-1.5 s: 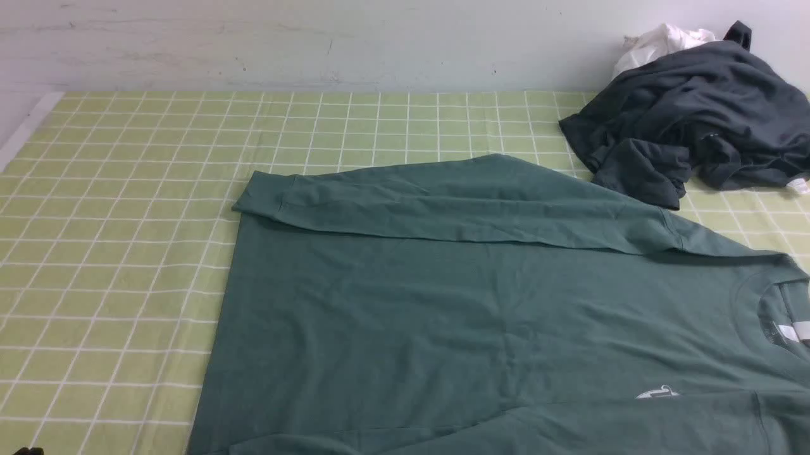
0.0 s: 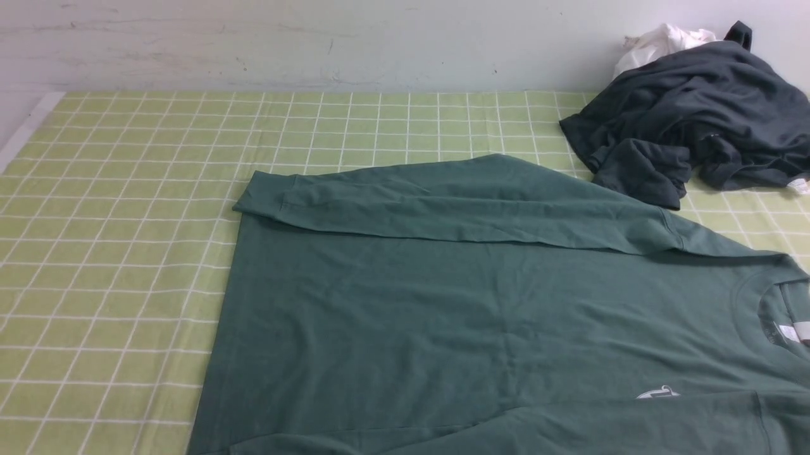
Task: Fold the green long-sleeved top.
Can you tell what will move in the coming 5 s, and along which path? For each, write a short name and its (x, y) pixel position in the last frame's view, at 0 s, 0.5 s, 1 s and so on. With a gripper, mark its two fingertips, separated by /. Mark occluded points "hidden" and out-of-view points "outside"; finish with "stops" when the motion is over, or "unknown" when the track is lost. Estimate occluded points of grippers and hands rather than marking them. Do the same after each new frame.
robot's left gripper: outside outside outside outside outside (192, 421)/(195, 421) (221, 261)/(225, 261) (231, 171)/(270, 174) (261, 191)/(262, 191) (227, 204)/(242, 204) (251, 214)/(261, 213)
robot's right gripper: outside outside outside (627, 346)/(627, 346) (612, 336)/(612, 336) (611, 331)/(611, 331) stops

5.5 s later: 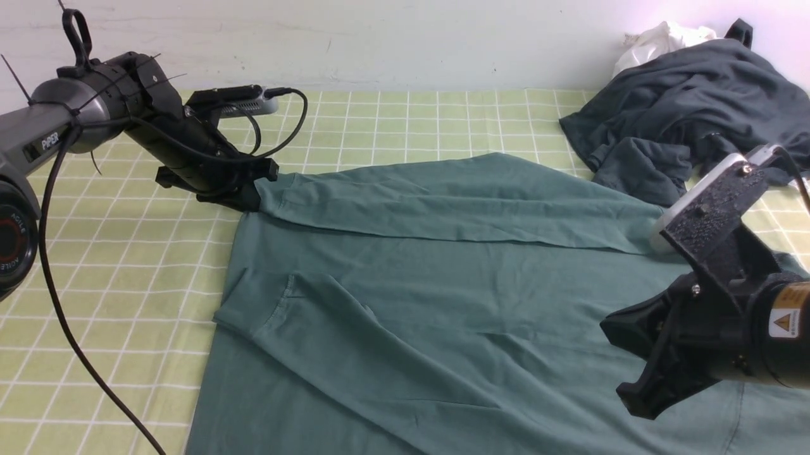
robot's left gripper: (252, 206)/(257, 206) (240, 189)/(262, 188) (231, 189)/(245, 188) (234, 207)/(261, 204) (253, 191)/(254, 191) (223, 217)/(225, 217) (205, 374)/(214, 377) outside outside outside outside
robot's right gripper: (612, 329)/(612, 329) (612, 328)/(612, 328) (612, 328)/(612, 328) (612, 328)/(612, 328) (612, 328)/(612, 328) (613, 331)/(613, 331) (613, 331)/(613, 331) (612, 338)/(612, 338) (610, 340)/(610, 340) (618, 338)/(618, 338) outside

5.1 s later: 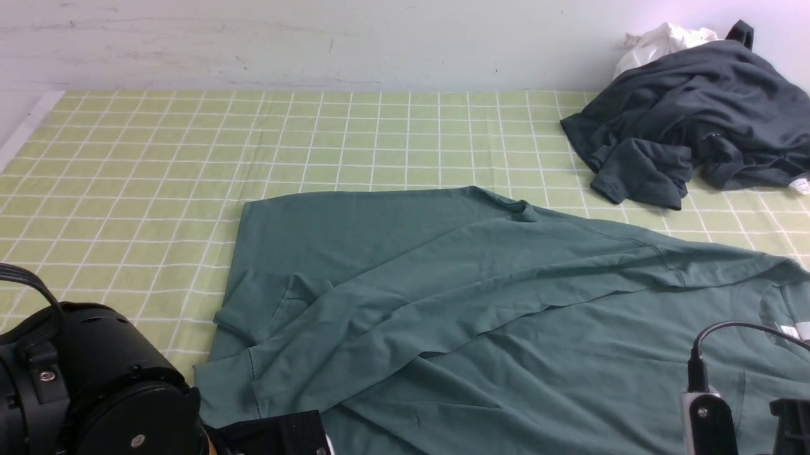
robot's left gripper: outside outside outside (187, 395)/(188, 397) outside outside outside outside outside outside outside
robot's right gripper: outside outside (741, 451)/(741, 448) (719, 343)/(720, 340) (712, 386)/(713, 384) outside outside outside (735, 396)/(736, 393) (696, 375)/(698, 373) (696, 375)/(698, 373)

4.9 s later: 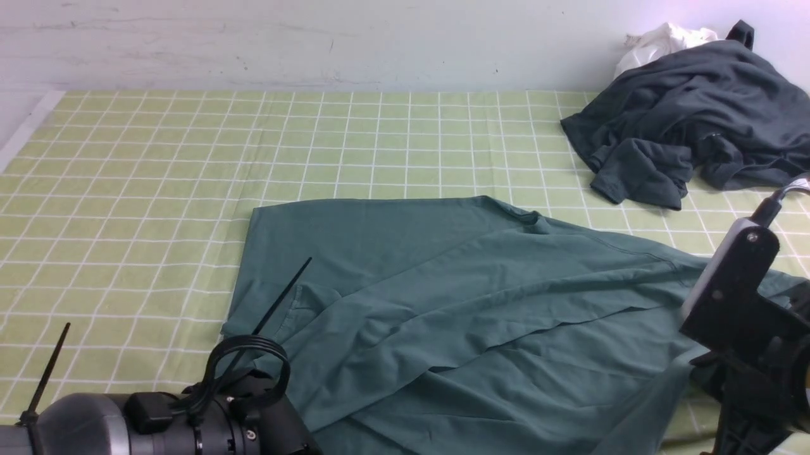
robot's left gripper: outside outside (163, 441)/(163, 442) (186, 270)/(186, 270) outside outside outside outside outside outside outside
robot's right gripper: (696, 375)/(698, 373) (699, 378)/(700, 376) (755, 426)/(756, 424) (720, 317)/(721, 315) (666, 315)/(668, 313) (657, 313)/(659, 311) stops

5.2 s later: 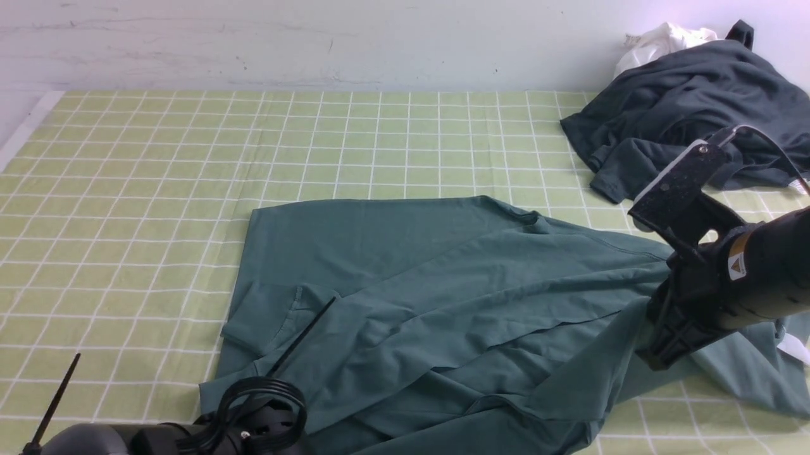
green long-sleeved top: (483, 330) (483, 330) (483, 330) (483, 330) (473, 309) (461, 281) (475, 281) (485, 281) (485, 281) (485, 282) (493, 275)
robot's left gripper: outside outside outside outside (212, 310)/(213, 310) (212, 179)/(212, 179) (246, 190)/(260, 194) (191, 66)/(225, 76) (107, 62)/(133, 68) (102, 205)/(124, 211) (124, 197)/(146, 204)
robot's right gripper: (654, 315)/(656, 313) (653, 316)/(655, 314) (653, 316)/(655, 314) (655, 319)/(657, 317) (695, 343)/(696, 340) (642, 224)/(643, 222) (617, 213)/(626, 198) (686, 248)/(691, 245) (713, 352)/(747, 337) (727, 353)/(734, 350) (797, 251)/(800, 250)

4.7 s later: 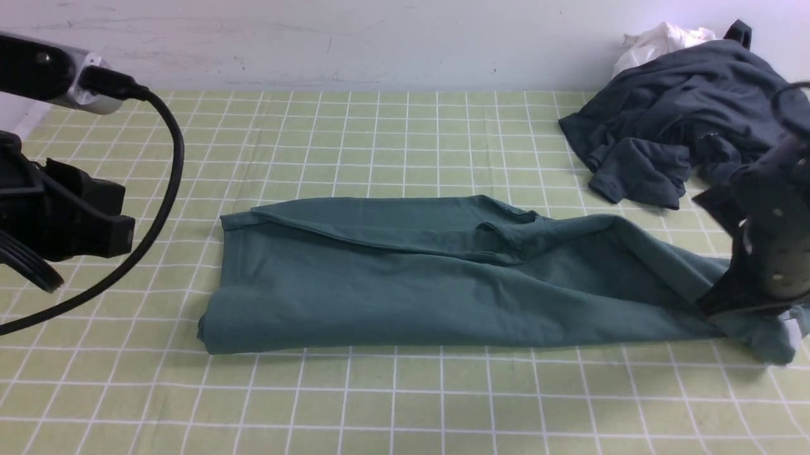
green long-sleeved top: (482, 281) (500, 270) (492, 277) (492, 275) (492, 274) (492, 274) (489, 273) (469, 265) (430, 255) (412, 266) (401, 273)
robot's left gripper: (96, 193)/(118, 199) (122, 192)/(144, 199) (142, 211)/(162, 219) (150, 217)/(169, 225) (139, 219)/(159, 227) (79, 191)/(100, 200) (93, 193)/(93, 193) (93, 189)/(93, 189) (93, 187)/(93, 187) (93, 187)/(93, 187) (106, 176)/(106, 176)
robot's right gripper: (767, 312)/(769, 311) outside (759, 187)/(789, 178) (568, 275)/(569, 274) (575, 158)/(580, 157) outside (809, 317)/outside outside (430, 93)/(434, 93) (249, 197)/(268, 188) (280, 269)/(290, 264)

